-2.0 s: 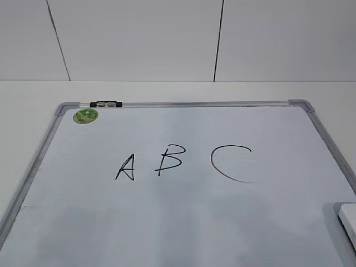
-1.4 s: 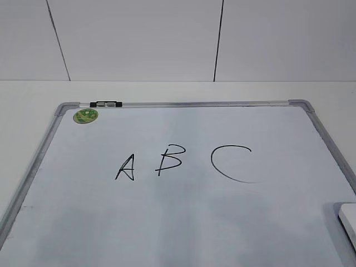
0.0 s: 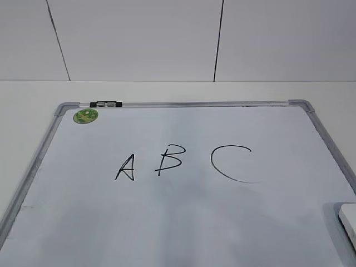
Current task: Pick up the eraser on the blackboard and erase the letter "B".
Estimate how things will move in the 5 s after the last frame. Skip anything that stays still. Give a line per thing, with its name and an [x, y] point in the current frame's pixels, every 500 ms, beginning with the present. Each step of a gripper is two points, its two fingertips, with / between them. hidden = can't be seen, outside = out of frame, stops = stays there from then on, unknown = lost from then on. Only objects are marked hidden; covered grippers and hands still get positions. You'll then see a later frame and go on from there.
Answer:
robot's left gripper: outside outside outside/[17, 122] [19, 147]/[44, 145] [50, 146]/[69, 146] [47, 150]/[66, 150] [50, 158]/[66, 158] [52, 161]/[66, 161] [56, 165]/[67, 164] [57, 165]/[67, 165] [59, 166]/[65, 165]

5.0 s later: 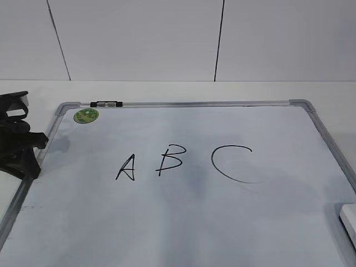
white whiteboard eraser: [355, 240] [355, 240] [355, 240] [355, 240] [355, 240] [355, 240] [355, 240] [355, 241] [352, 232] [341, 199] [329, 166]
robot's right gripper: outside outside outside outside outside outside outside outside outside outside [334, 172]/outside

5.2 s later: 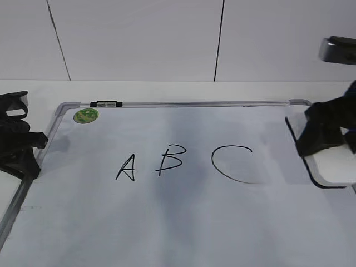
white whiteboard eraser: [324, 150] [241, 125] [201, 138] [190, 142] [186, 149] [185, 152] [184, 152] [185, 152] [185, 152] [182, 156] [179, 159]
robot's right gripper: [301, 154]/[335, 153] [214, 124]/[245, 120] [186, 142]/[214, 135] [174, 151]/[200, 142] [170, 155]/[195, 146] [170, 157]/[195, 148] [169, 161]/[194, 150] [175, 161]/[198, 147] [178, 162]/[199, 147] [175, 166]/[194, 147] [171, 172]/[190, 154]

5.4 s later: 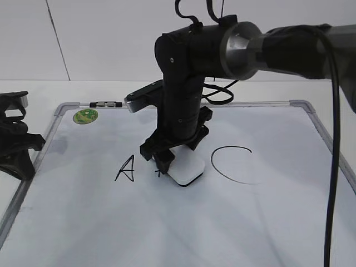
white whiteboard eraser: [177, 162] [169, 169] [174, 167] [187, 157] [187, 152] [185, 148] [217, 114] [250, 80] [281, 71] [313, 113] [341, 153]
robot's right gripper: [163, 179]/[184, 162] [153, 189]/[175, 170] [166, 178]/[189, 163] [179, 163]/[201, 149] [180, 157]/[202, 142] [158, 170]/[180, 154] [163, 141]/[188, 127] [209, 71]/[237, 65] [287, 83]/[321, 78] [337, 153]/outside [328, 164]/outside

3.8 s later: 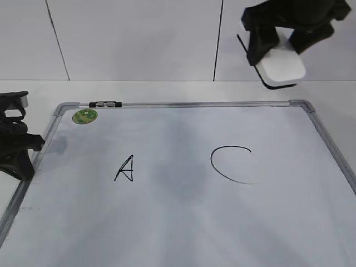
white whiteboard eraser: [271, 57] [303, 100] [334, 142] [338, 164] [334, 179] stops
robot's left gripper: [55, 168]/[56, 168] [55, 168]/[56, 168] [55, 168]/[56, 168] [55, 168]/[56, 168] [55, 168]/[56, 168] [55, 168]/[56, 168] [55, 168]/[56, 168] [36, 166]/[60, 169] [22, 92]/[49, 94] outside outside
robot's right gripper: [257, 62]/[289, 57] [335, 141]/outside [328, 156]/outside [327, 171]/outside [319, 187]/[349, 182] [320, 184]/[352, 180] [317, 180]/[354, 175] [314, 165]/[351, 162] [326, 102]/outside outside outside

